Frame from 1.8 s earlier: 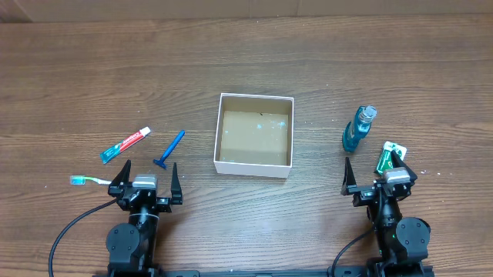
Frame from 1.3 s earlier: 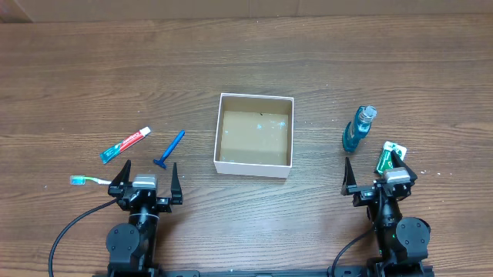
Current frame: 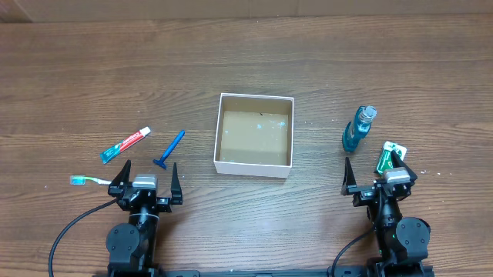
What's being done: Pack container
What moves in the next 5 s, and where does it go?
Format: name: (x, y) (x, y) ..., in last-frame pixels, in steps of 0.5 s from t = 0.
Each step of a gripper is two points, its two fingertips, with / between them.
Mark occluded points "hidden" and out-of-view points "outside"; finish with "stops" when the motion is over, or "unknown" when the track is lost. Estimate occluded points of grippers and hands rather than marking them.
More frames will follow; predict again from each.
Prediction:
blue mouthwash bottle: (358, 129) (358, 129) (358, 129) (358, 129) (358, 129) (358, 129) (358, 129) (358, 129) (312, 116) (260, 105) (236, 112)
robot's left gripper: (131, 162)/(174, 164) (132, 166)/(174, 167) (121, 136)/(167, 136) (123, 122)/(170, 123) (127, 126)/(173, 127) (127, 128)/(173, 129) stops
robot's right gripper: (348, 158)/(390, 153) (349, 157)/(390, 154) (351, 104)/(394, 105) (362, 90)/(402, 97) (354, 113)/(391, 122) (341, 118)/(374, 123) (350, 119)/(368, 122) (353, 119)/(367, 121) (341, 93)/(356, 93) (255, 103)/(270, 101) (233, 103)/(246, 103)

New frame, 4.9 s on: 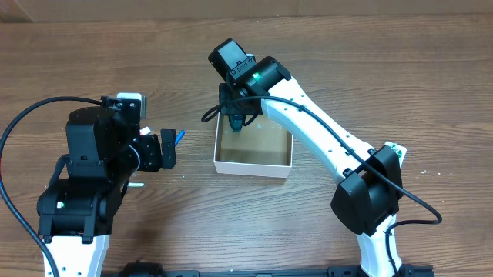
green soap packet: (391, 160) (391, 160) (391, 160) hidden hidden (391, 160) (391, 161) (384, 157) (349, 139) (315, 121) (286, 109)
robot's right gripper: (232, 104)/(246, 103) (235, 109)/(248, 109) (229, 108)/(255, 107) (256, 73)/(302, 71) (410, 88)/(453, 114) (388, 141)/(421, 162) (377, 154)/(410, 170) (378, 158)/(407, 172) (383, 160)/(399, 168) (378, 118)/(396, 124) (269, 118)/(289, 116)

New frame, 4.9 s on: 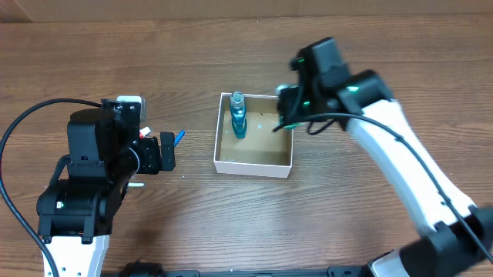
green soap packet: (287, 106) (283, 119) (279, 132) (276, 142) stops
robot's left gripper: (127, 136)/(173, 136) (129, 137)/(174, 138) (129, 137)/(174, 138) (128, 145)/(172, 144) (149, 153)/(184, 156) (160, 156)/(178, 158) (164, 159)/(166, 160) (207, 97)/(209, 98) (246, 135)/(247, 137) (236, 129)/(248, 139) (86, 111)/(126, 103)
robot's right gripper: (279, 109)/(300, 107) (257, 123)/(280, 121) (287, 90)/(322, 89) (392, 104)/(434, 126) (383, 114)/(422, 135) stops

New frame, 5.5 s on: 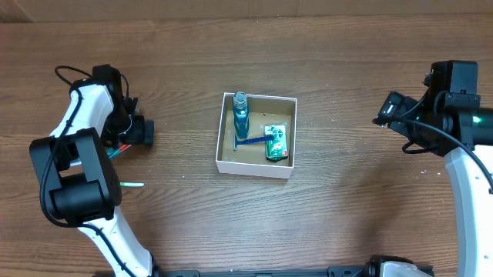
red and teal toothpaste tube: (125, 145) (129, 147) (135, 151) (227, 111) (239, 133) (248, 150) stops
green and white toothbrush: (106, 182) (106, 182) (106, 182) (106, 182) (106, 182) (106, 182) (106, 182) (106, 182) (106, 182) (108, 175) (115, 172)
robot's left gripper: (117, 147)/(151, 145) (125, 142)/(145, 142) (136, 148)/(138, 148) (235, 97)/(236, 98) (267, 138)/(268, 139) (251, 99)/(277, 127) (88, 137)/(126, 109) (96, 197)/(113, 163) (102, 190)/(117, 166) (109, 178)/(111, 176) (128, 115)/(130, 113)

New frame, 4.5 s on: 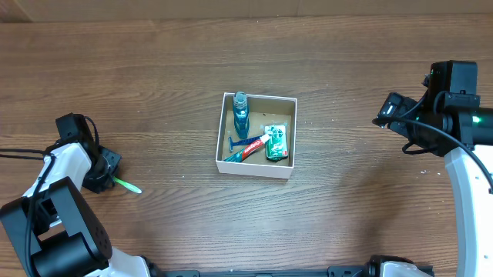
green and white toothbrush: (108, 175) (115, 172) hidden (253, 138) (248, 136) stops
robot's left gripper: (109, 178)/(111, 176) (128, 115)/(130, 113) (255, 106)/(258, 110) (256, 125)/(260, 130) (253, 117)/(265, 131) (135, 76)/(183, 79) (102, 90)/(147, 80) (97, 132)/(144, 121) (99, 191)/(143, 174) (101, 200)/(145, 182) (102, 200)/(145, 182)
robot's right gripper: (382, 115)/(423, 134) (382, 114)/(423, 133) (382, 114)/(423, 133) (382, 114)/(423, 133) (382, 114)/(423, 133) (350, 96)/(393, 103) (331, 86)/(371, 90) (351, 99)/(394, 107) (358, 144)/(400, 151) (355, 146)/(397, 154) (360, 164)/(400, 166)

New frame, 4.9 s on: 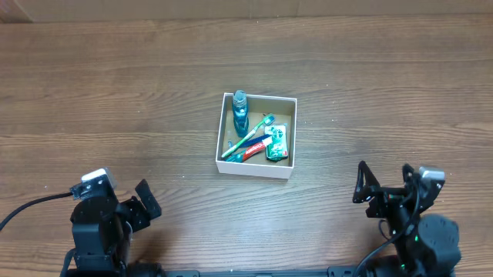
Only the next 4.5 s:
robot's left gripper: (102, 200)/(145, 182) (101, 200)/(144, 182) (101, 200)/(144, 182) (101, 200)/(144, 182) (105, 191)/(145, 175) (110, 169)/(149, 157) (122, 166)/(162, 160) stops
robot's right gripper: (361, 163)/(403, 166) (352, 152)/(395, 148) (343, 158)/(384, 153) stops

